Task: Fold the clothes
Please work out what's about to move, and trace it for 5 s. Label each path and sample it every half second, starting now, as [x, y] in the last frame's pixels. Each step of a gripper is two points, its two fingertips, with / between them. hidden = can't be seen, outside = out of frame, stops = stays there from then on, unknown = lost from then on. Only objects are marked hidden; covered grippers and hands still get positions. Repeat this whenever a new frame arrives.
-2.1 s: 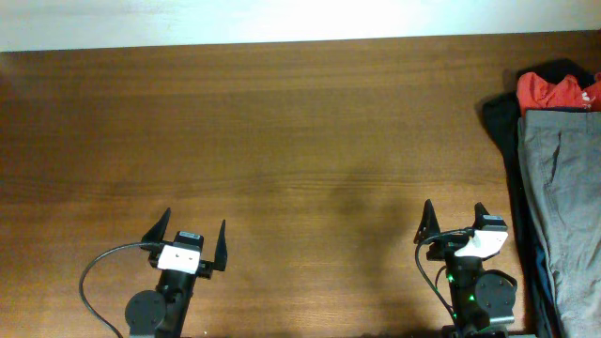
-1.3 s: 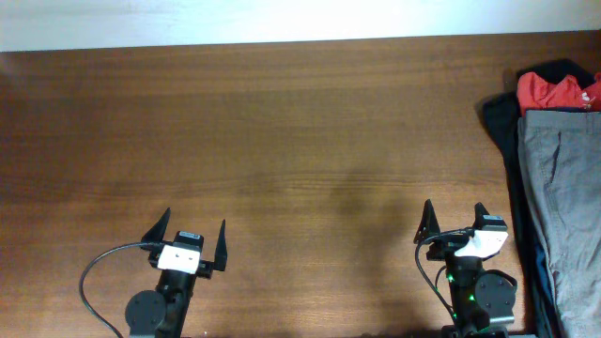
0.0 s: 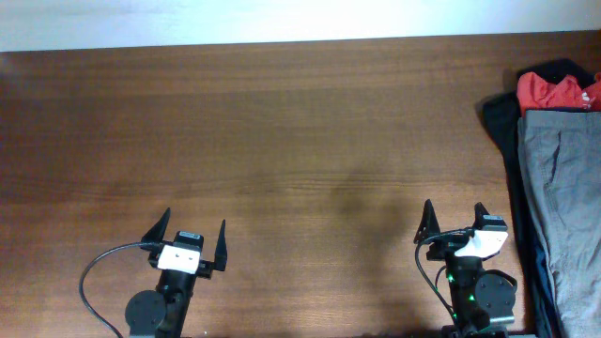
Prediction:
robot's right gripper: [429, 202]/[477, 205] [429, 202]/[477, 205] [401, 212]/[439, 203] [400, 226]/[434, 195] [466, 107]/[527, 117] [509, 111]/[557, 121] [518, 137]/[566, 147] [502, 143]/[548, 147] [507, 138]/[553, 144] [517, 144]/[563, 151] [515, 149]/[560, 155]

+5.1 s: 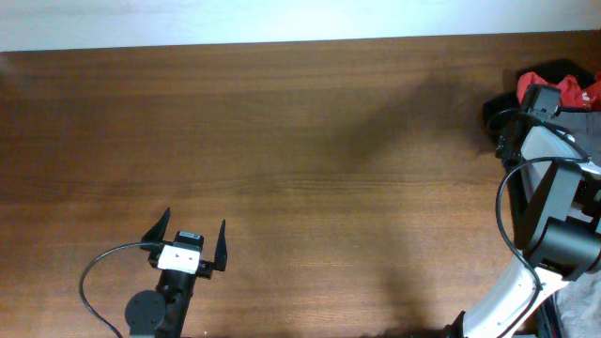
gray shorts: [573, 218] [573, 218] [573, 218] [573, 218] [573, 218] [573, 218] [567, 215] [528, 202] [489, 189] [441, 178] [360, 174]
robot's right gripper: [516, 149]/[560, 155] [524, 150]/[553, 154] [531, 147]/[552, 150] [534, 142]/[557, 148] [529, 139]/[557, 146] [529, 138]/[547, 143] [545, 135]/[545, 135] [544, 123]/[545, 123] [486, 88]/[486, 88] [330, 101]/[330, 101] [240, 160]/[240, 160]

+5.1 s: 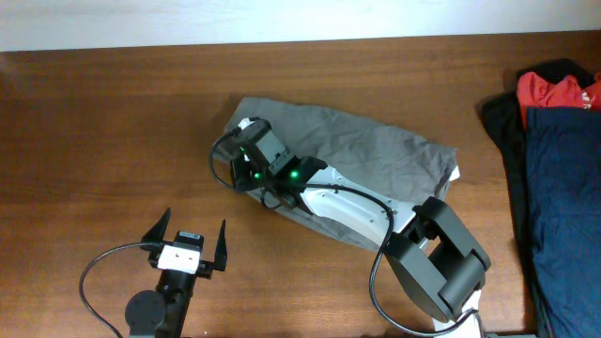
gray shorts: [344, 174] [314, 190] [311, 190] [311, 190] [311, 190] [308, 187] [308, 181] [309, 173] stops
robot's right gripper: [233, 167]/[233, 167] [210, 195]/[218, 193] [285, 132]/[311, 132] [401, 156]/[406, 158] [412, 177]/[412, 177] [412, 175]/[412, 175] [404, 151]/[404, 152] [401, 137]/[401, 137] [397, 140]/[413, 148] [418, 121]/[444, 133] [438, 176]/[473, 192]

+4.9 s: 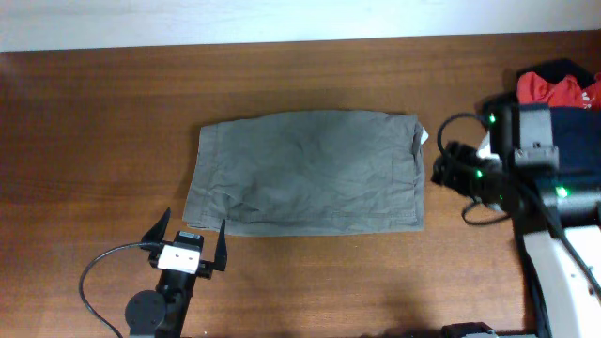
robot's left gripper: [171, 210]/[222, 221] [171, 210]/[222, 221] [171, 210]/[222, 221] [171, 210]/[222, 221] [179, 210]/[229, 224] [191, 208]/[240, 229] [193, 179]/[240, 203] [204, 167]/[245, 181] [190, 166]/[230, 172] [181, 161]/[222, 166] [179, 172]/[217, 173]
robot's right gripper: [436, 164]/[470, 180] [446, 216]/[486, 234] [422, 225]/[466, 250] [409, 229]/[451, 254] [403, 227]/[443, 251] [402, 225]/[443, 249] [402, 224]/[442, 249] [402, 224]/[442, 248] [402, 224]/[442, 248] [402, 220]/[441, 244] [401, 218]/[441, 243]

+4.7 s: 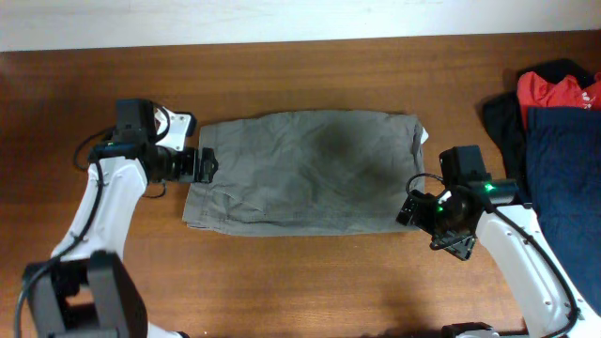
gray shorts: [309, 175] [309, 175] [309, 175] [307, 174] [303, 174] [299, 174] [283, 170] [263, 166] [257, 162] [276, 160] [294, 154]
robot's left gripper: [176, 166]/[216, 169] [183, 178]/[220, 179] [191, 184]/[226, 183] [200, 186]/[221, 185] [213, 189]/[214, 189] [202, 183]/[203, 183] [180, 181]/[181, 181] [160, 154]/[162, 153] [168, 140]/[170, 140] [220, 134]/[222, 134] [244, 129]/[246, 128]

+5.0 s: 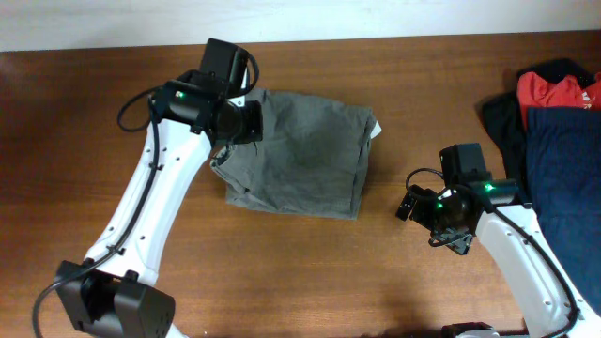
gray shorts: [294, 154] [281, 163] [239, 163] [235, 144] [239, 146] [253, 140] [259, 141] [265, 141] [269, 143] [264, 150] [260, 155]
robot's left gripper: [244, 129]/[246, 128] [203, 151]/[205, 151] [159, 151]/[162, 151] [167, 126]/[169, 125] [160, 125]/[162, 124] [180, 111]/[182, 111] [225, 104]/[227, 104] [227, 124]/[229, 124] [207, 167]/[209, 167] [181, 169]/[183, 169] [232, 130]/[234, 130]

